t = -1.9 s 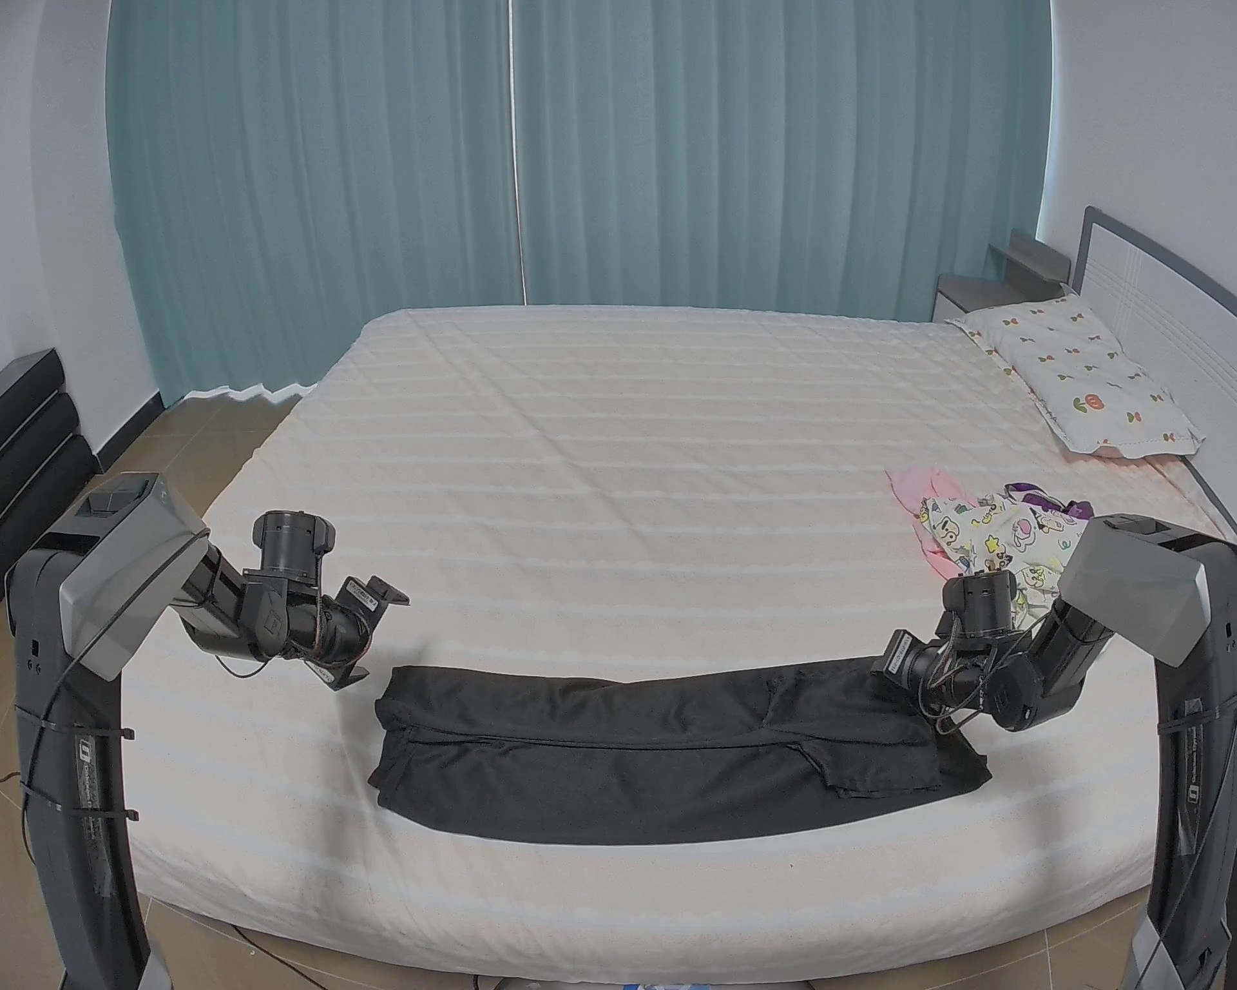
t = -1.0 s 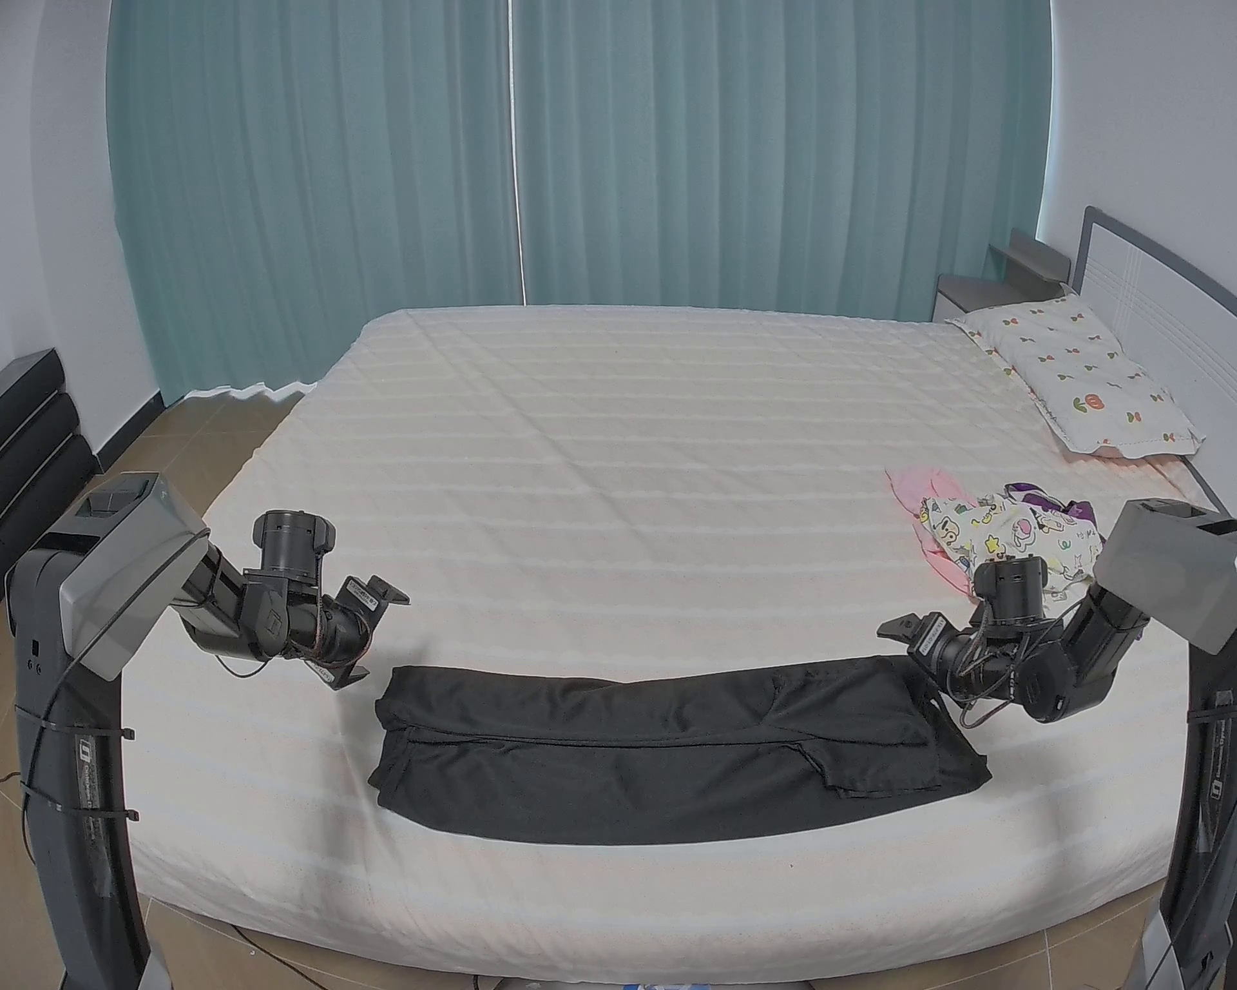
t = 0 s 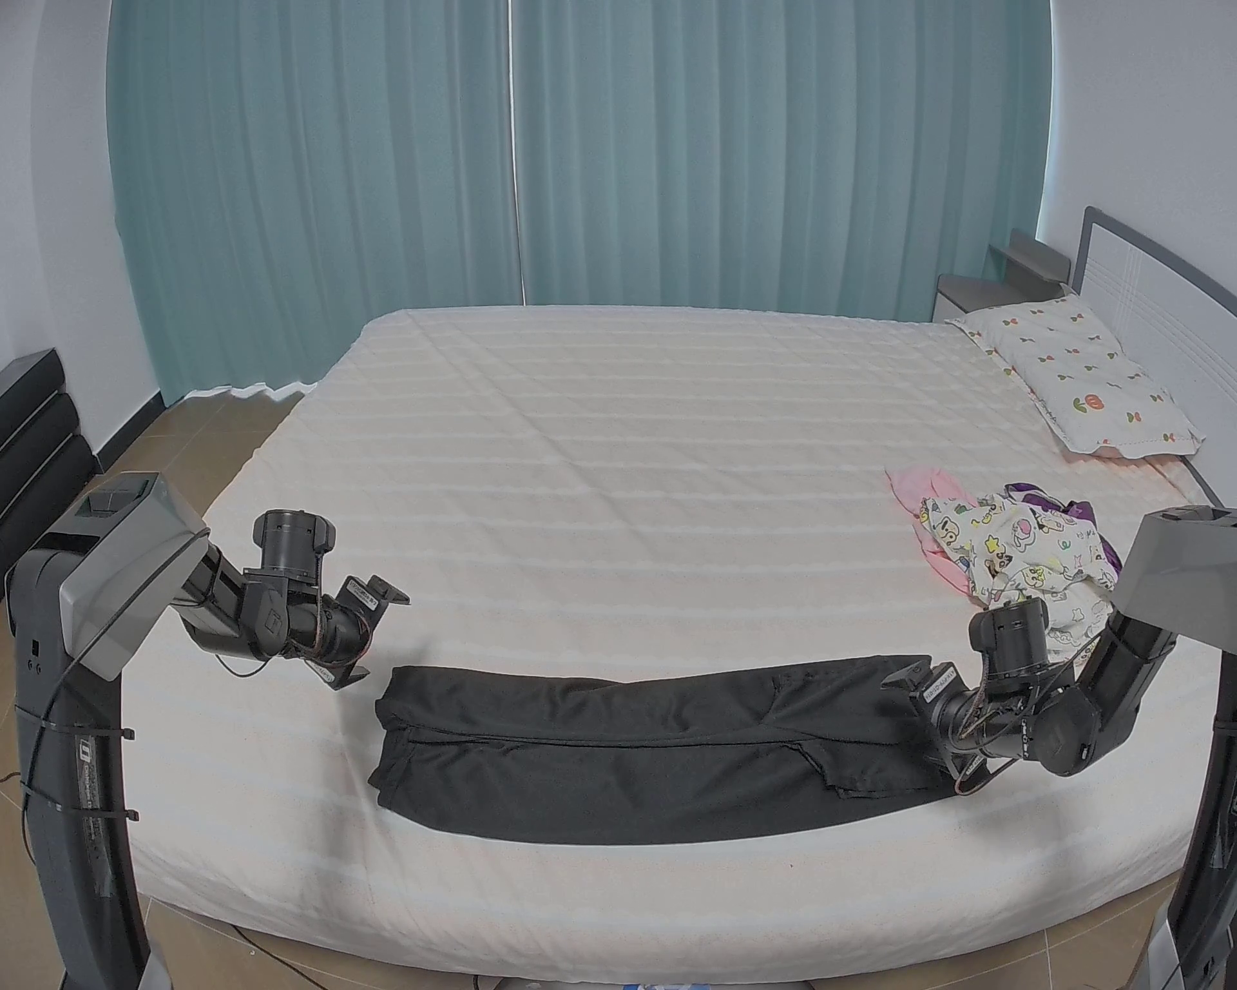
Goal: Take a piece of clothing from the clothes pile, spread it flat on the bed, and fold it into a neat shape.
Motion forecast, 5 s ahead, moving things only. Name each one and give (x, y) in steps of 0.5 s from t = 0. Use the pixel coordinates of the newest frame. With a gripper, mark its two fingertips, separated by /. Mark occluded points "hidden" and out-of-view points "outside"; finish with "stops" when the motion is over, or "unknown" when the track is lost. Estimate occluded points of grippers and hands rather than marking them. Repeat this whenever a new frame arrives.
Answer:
black trousers: (680, 752) (680, 752) (680, 752) (680, 752) (680, 752) (680, 752) (680, 752) (680, 752) (680, 752) (680, 750) (688, 715)
robot's left gripper: (367, 668)/(406, 601) (366, 668)/(405, 600) (364, 662)/(402, 594) (368, 695)/(419, 629) (370, 727)/(427, 666) (375, 725)/(433, 667) (400, 713)/(404, 710) (399, 704)/(402, 701) (399, 703)/(403, 699) (397, 683)/(401, 679) (390, 628)/(393, 623)
robot's right gripper: (887, 681)/(926, 749) (899, 716)/(901, 719) (891, 687)/(914, 720) (866, 683)/(912, 746) (865, 677)/(909, 743) (865, 677)/(909, 743) (865, 674)/(907, 742) (863, 672)/(905, 739) (875, 702)/(890, 721) (886, 680)/(889, 683) (910, 554)/(912, 558)

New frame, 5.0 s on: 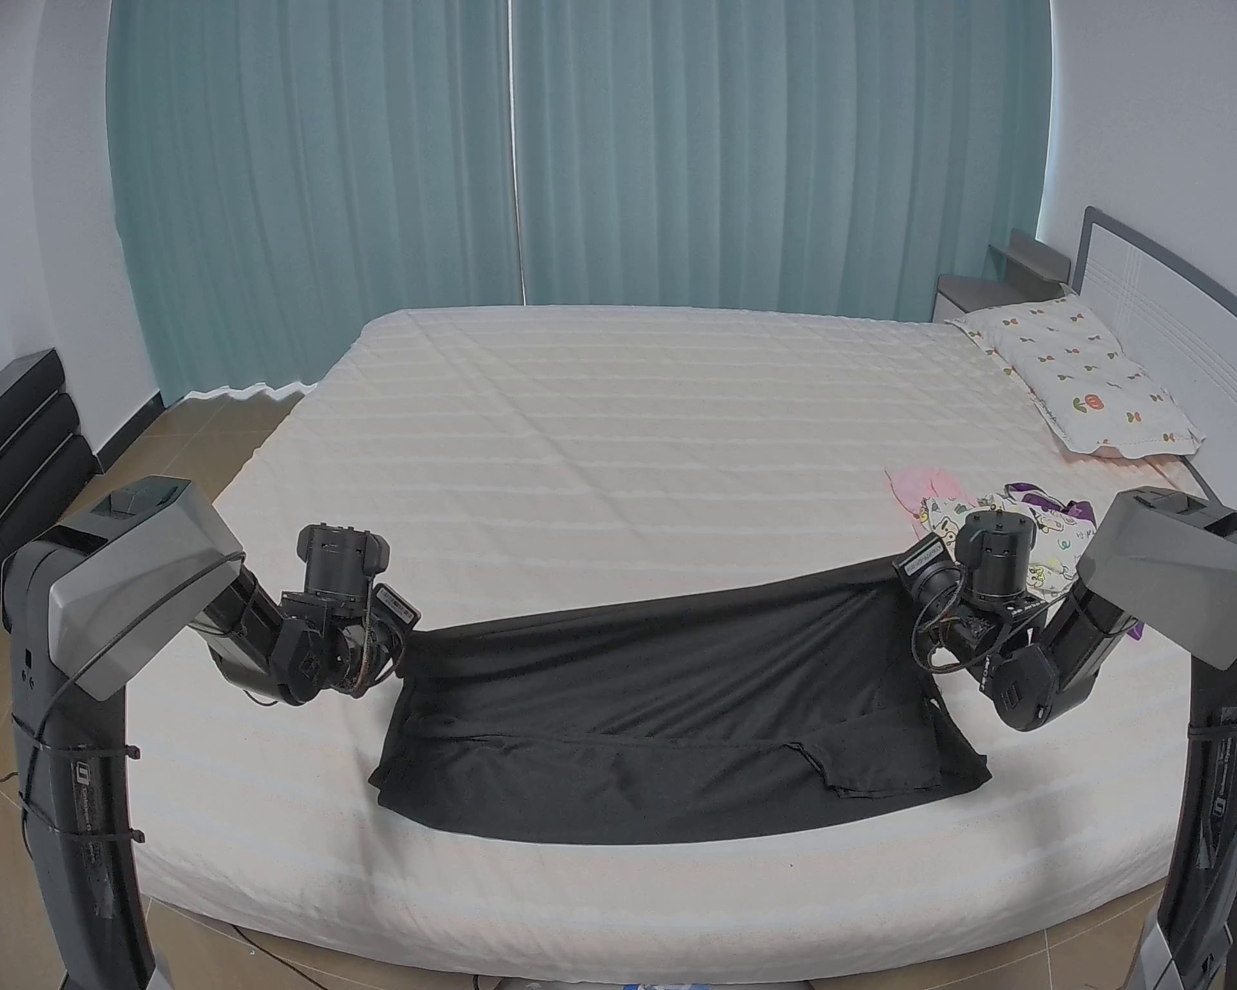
black trousers: (688, 715) (684, 726) (680, 737) (677, 748) (677, 748) (677, 748) (677, 748) (677, 748) (674, 749) (669, 751) (660, 752)
robot's left gripper: (390, 628)/(393, 623) (388, 668)/(392, 664) (402, 708)/(407, 705) (367, 748)/(429, 709) (359, 721)/(429, 678) (352, 699)/(423, 679) (379, 710)/(449, 701) (381, 725)/(451, 720) (411, 733)/(417, 732) (385, 720)/(390, 720) (362, 717)/(367, 716)
robot's right gripper: (910, 554)/(912, 558) (908, 664)/(911, 667) (909, 699)/(912, 702) (888, 687)/(938, 724) (913, 690)/(955, 745) (908, 728)/(943, 786) (901, 742)/(939, 797) stops

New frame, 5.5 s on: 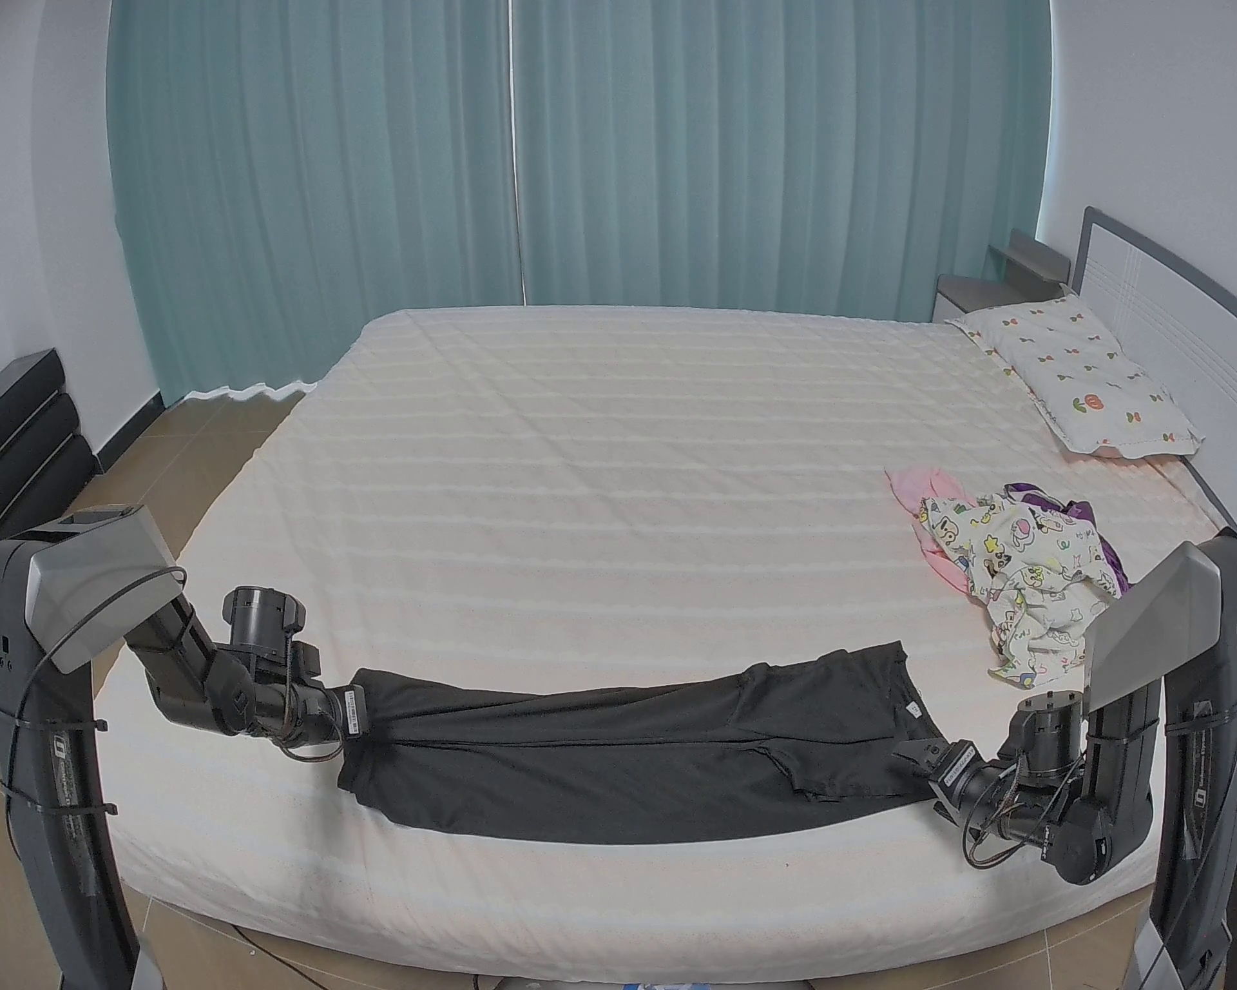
black trousers: (651, 754) (651, 746) (647, 731) (659, 730) (670, 729) (673, 729) (645, 731) (617, 735) (591, 739) (566, 744) (561, 734)
robot's left gripper: (362, 723)/(367, 723) (361, 724)/(366, 723) (357, 713)/(362, 712) (368, 702)/(373, 701) (445, 668)/(451, 666) (497, 671)/(504, 669) (526, 658)/(533, 656) (578, 642)/(585, 639) (613, 658)/(634, 653) (569, 696)/(663, 668) (548, 718)/(641, 684)

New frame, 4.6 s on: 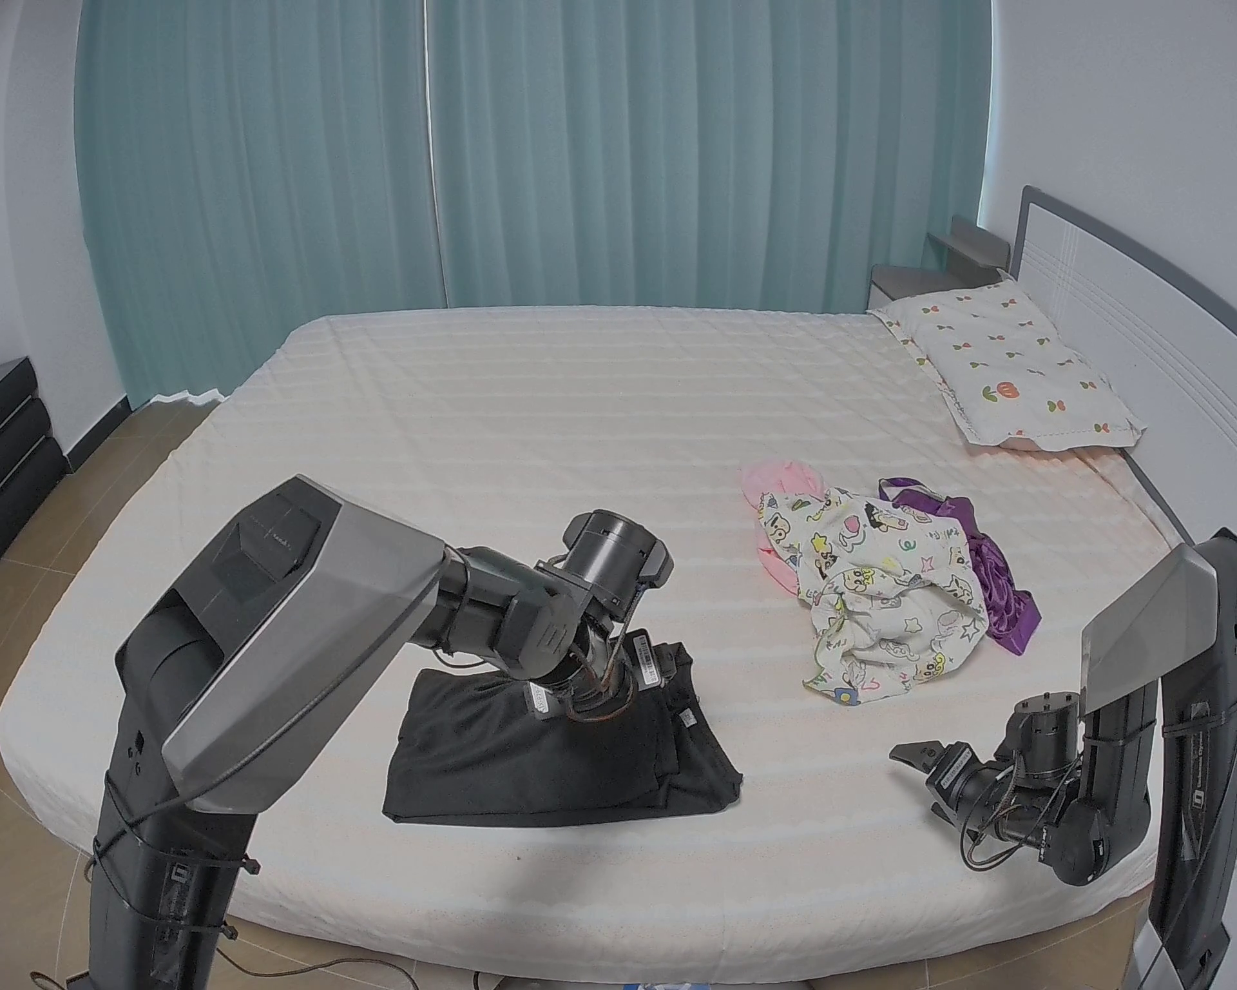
black trousers: (560, 744) (561, 731) (562, 718) (574, 715) (627, 717) (700, 719) (725, 725) (726, 727) (731, 727) stops
robot's left gripper: (563, 706)/(657, 677) (546, 719)/(639, 685) (538, 722)/(629, 677) (481, 735)/(563, 680) (444, 751)/(514, 689) (438, 731)/(491, 658) stops
robot's right gripper: (897, 748)/(936, 801) (897, 749)/(937, 801) (897, 749)/(937, 802) (897, 749)/(937, 801) (898, 746)/(938, 798) (862, 721)/(915, 757) (800, 701)/(867, 718) (812, 726)/(846, 731) (864, 744)/(868, 745) (848, 723)/(915, 735) (821, 625)/(884, 652)

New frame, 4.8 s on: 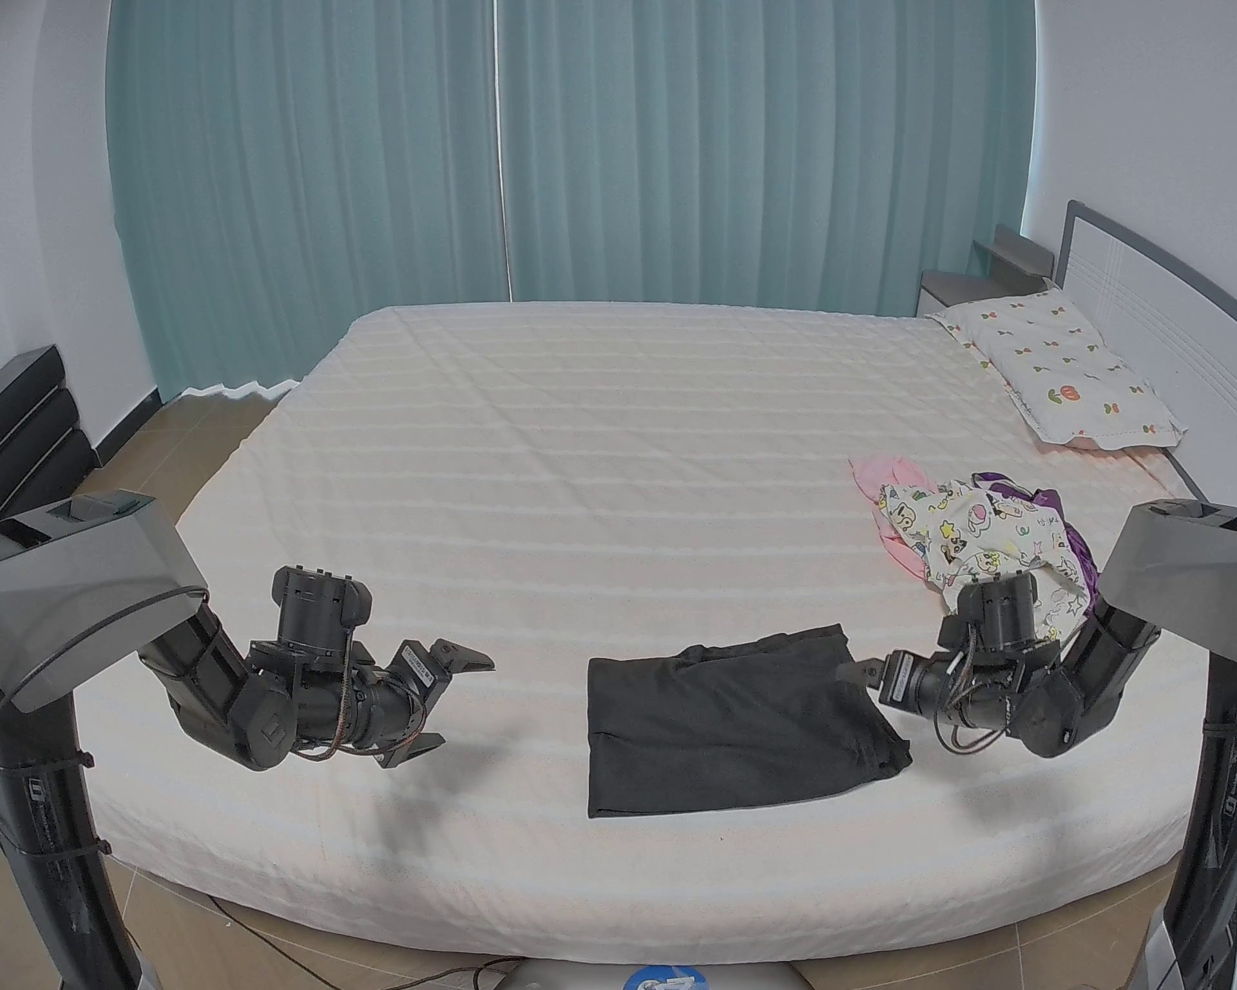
robot's right gripper: (839, 655)/(903, 679) (803, 618)/(864, 646) (834, 629)/(837, 631) (850, 616)/(853, 618) (841, 610)/(884, 638) (842, 654)/(899, 686) (853, 707)/(897, 718) (890, 733)/(893, 733) (912, 740)/(916, 740) (869, 695)/(930, 709) (829, 685)/(886, 693)

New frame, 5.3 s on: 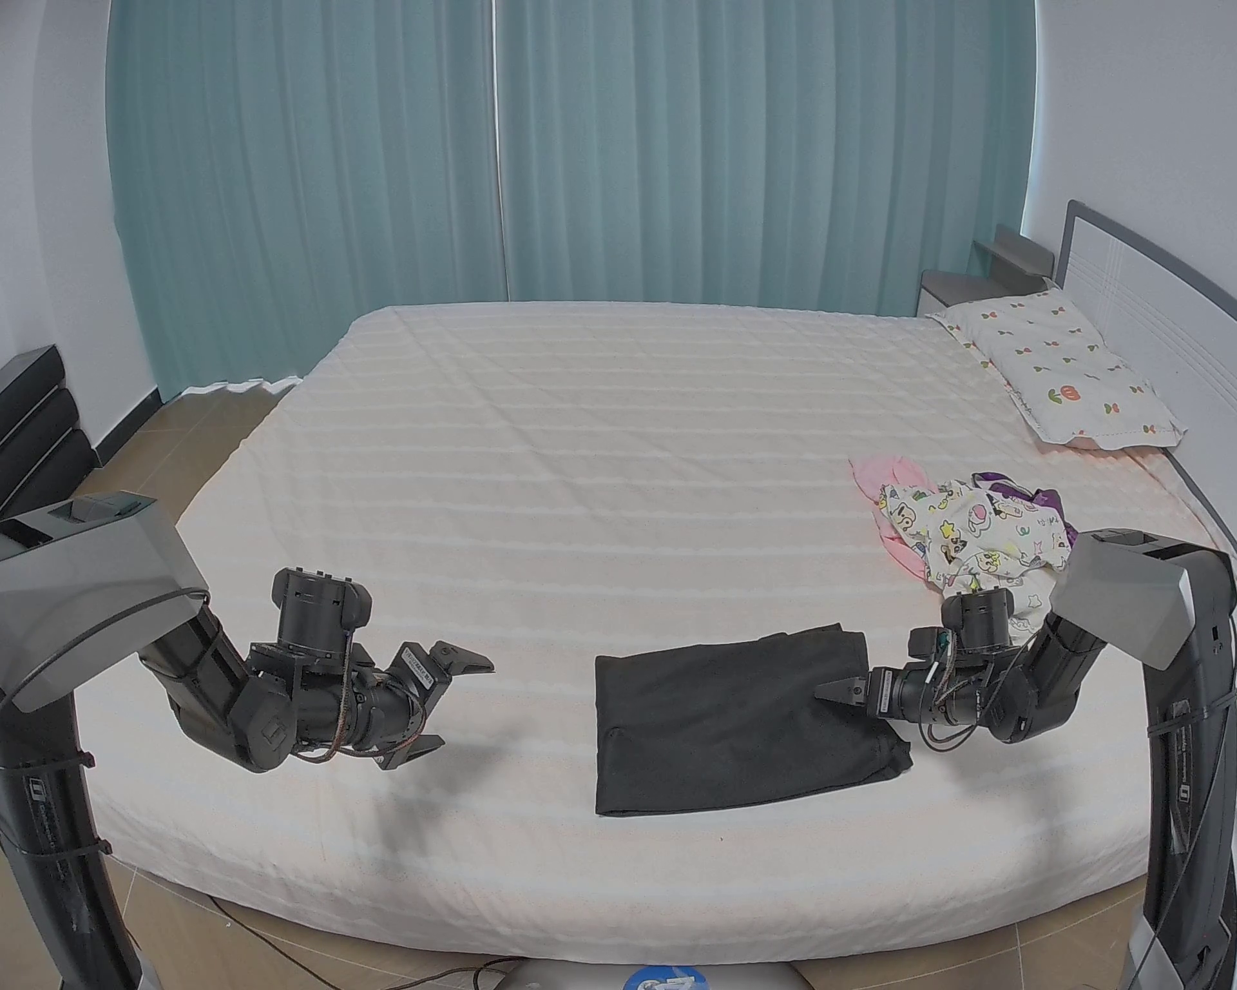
black trousers: (744, 725) (744, 725) (746, 725) (759, 728) (769, 712) (769, 692) (770, 692) (773, 694) (775, 695) stops
robot's right gripper: (818, 686)/(872, 693) (800, 695)/(850, 701) (833, 702)/(837, 704) (859, 709)/(863, 711) (870, 705)/(874, 706) (869, 668)/(873, 670) (875, 670)/(879, 672) (880, 668)/(884, 670) (880, 669)/(884, 671) (880, 671)/(884, 672) (868, 684)/(886, 691)

